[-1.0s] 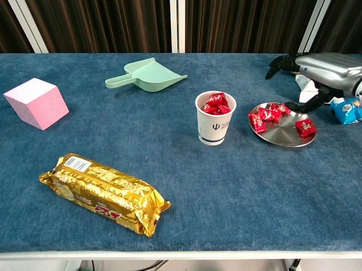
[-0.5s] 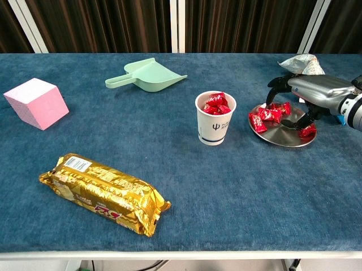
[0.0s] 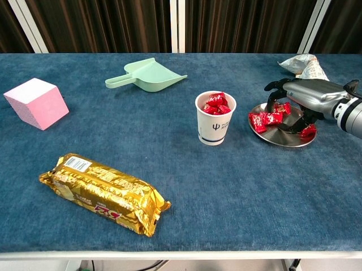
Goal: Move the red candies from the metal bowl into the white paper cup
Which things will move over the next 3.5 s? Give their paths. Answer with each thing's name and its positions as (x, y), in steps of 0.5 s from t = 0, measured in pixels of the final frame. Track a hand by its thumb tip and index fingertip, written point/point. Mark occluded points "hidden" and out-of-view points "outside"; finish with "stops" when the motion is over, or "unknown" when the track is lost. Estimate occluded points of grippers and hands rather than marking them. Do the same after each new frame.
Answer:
red wrapped candy: (271, 118) (275, 107) (241, 86) (221, 96) (210, 103) stops
silver and black robot hand: (279, 126)/(269, 111) (278, 110)/(275, 99) (246, 90)/(242, 79) (226, 100)/(221, 89) (220, 104)/(201, 82) (237, 91)/(216, 61) (314, 72)/(299, 26) outside

